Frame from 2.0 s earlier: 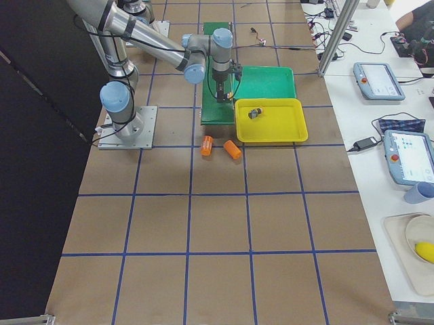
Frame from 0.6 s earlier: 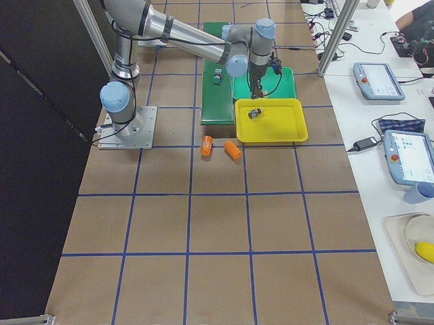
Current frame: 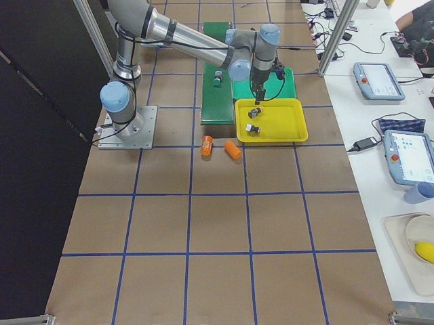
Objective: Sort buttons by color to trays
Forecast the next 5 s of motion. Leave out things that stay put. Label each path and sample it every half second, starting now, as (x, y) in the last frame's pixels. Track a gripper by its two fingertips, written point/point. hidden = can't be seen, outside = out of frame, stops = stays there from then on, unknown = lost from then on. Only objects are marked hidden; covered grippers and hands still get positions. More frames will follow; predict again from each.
green push button: (218, 79) (218, 81) (218, 84) (218, 86) (218, 89) (218, 91) (218, 93) (219, 92) (222, 90) (233, 89) (247, 89)
robot's right gripper: (253, 92)/(256, 104) (243, 89)/(246, 102) (222, 84)/(223, 97) (215, 84)/(218, 97) (208, 84)/(218, 95) (204, 87)/(220, 93) (206, 92)/(222, 95) (209, 93)/(221, 95) (219, 91)/(226, 92) (244, 77)/(251, 77) (247, 74)/(259, 74)

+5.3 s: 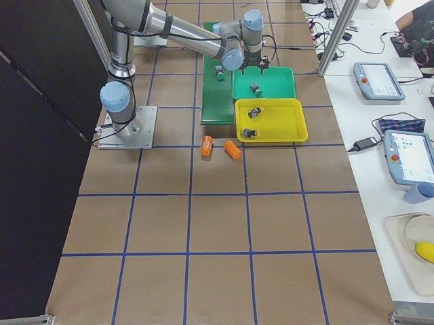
green push button: (220, 72) (220, 75) hidden hidden hidden (220, 86) (220, 88) (220, 89) (229, 85) (240, 80) (250, 74)
robot's right gripper: (243, 74)/(260, 74) (233, 80)/(251, 81) (214, 94)/(232, 93) (211, 96)/(228, 96) (210, 97)/(228, 97) (210, 94)/(227, 94) (211, 91)/(227, 91) (216, 92)/(225, 92) (232, 83)/(238, 82) (249, 64)/(256, 63) (250, 63)/(261, 61)

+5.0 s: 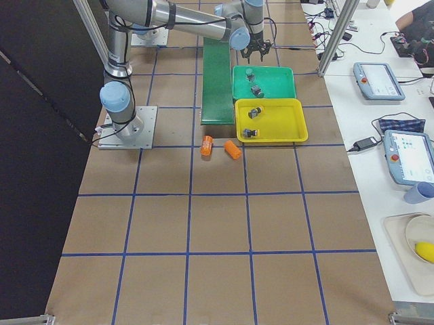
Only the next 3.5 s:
robot's right gripper: (250, 63)/(261, 61) (243, 50)/(262, 48) (220, 27)/(240, 26) (210, 24)/(231, 23) (214, 29)/(234, 31) (218, 27)/(233, 36) (223, 26)/(231, 38) (225, 27)/(229, 40)

